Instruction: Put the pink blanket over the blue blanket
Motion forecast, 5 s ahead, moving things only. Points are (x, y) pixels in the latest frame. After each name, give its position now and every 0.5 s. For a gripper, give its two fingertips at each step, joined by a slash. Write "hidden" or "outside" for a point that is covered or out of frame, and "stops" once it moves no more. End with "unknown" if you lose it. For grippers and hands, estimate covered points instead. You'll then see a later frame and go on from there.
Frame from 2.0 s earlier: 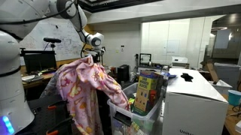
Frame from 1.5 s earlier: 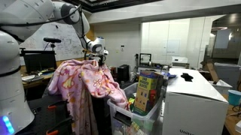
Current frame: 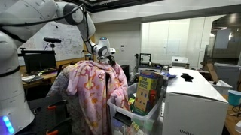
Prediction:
blue-grey patterned blanket: (68, 100) (72, 101) stops
gripper: (113, 66)/(107, 64) (114, 67)/(108, 65) (115, 63)/(108, 63) (117, 57)/(110, 58) (116, 55)/(112, 55) (129, 54)/(126, 53) (139, 56)/(134, 56) (139, 65)/(135, 63) (144, 76)/(140, 73) (140, 88)/(136, 84) (131, 87)/(128, 83)

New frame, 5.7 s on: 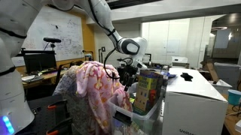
pink patterned blanket: (102, 93) (102, 93) (102, 93) (102, 93) (102, 92) (102, 92) (101, 92) (100, 91) (100, 90) (99, 89) (96, 89)
gripper: (126, 91)/(124, 86) (123, 91)/(122, 86) (123, 95)/(123, 90) (123, 94)/(124, 91) (124, 92)/(124, 92) (121, 88)/(121, 88) (115, 77)/(115, 77) (111, 69)/(111, 69) (105, 63)/(105, 63) (102, 56)/(102, 56) (95, 54)/(95, 54)

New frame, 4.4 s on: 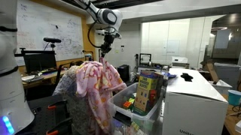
pink patterned blanket: (99, 89) (97, 88) (92, 90) (84, 90) (79, 89) (77, 87) (75, 87) (76, 90) (78, 93) stops
blue-grey patterned blanket: (73, 101) (72, 101) (68, 100) (62, 99) (61, 98) (61, 97) (61, 97) hidden hidden hidden hidden
black office chair: (90, 104) (89, 104) (87, 104) (84, 104) (82, 104) (80, 104) stops
gripper: (103, 57)/(103, 57) (96, 54)/(96, 54) (89, 55)/(89, 55) (90, 52)/(90, 52) (89, 51)/(89, 51) (85, 51)/(85, 51) (81, 53)/(81, 52) (79, 58)/(76, 55) (85, 58)/(78, 52) (102, 58)/(95, 53) (120, 60)/(114, 57)

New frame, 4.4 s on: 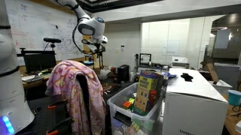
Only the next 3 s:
gripper: (97, 58)/(91, 52) (117, 59)/(110, 56) (134, 61)/(127, 60) (140, 61)/(131, 61) (142, 59)/(132, 60) stops

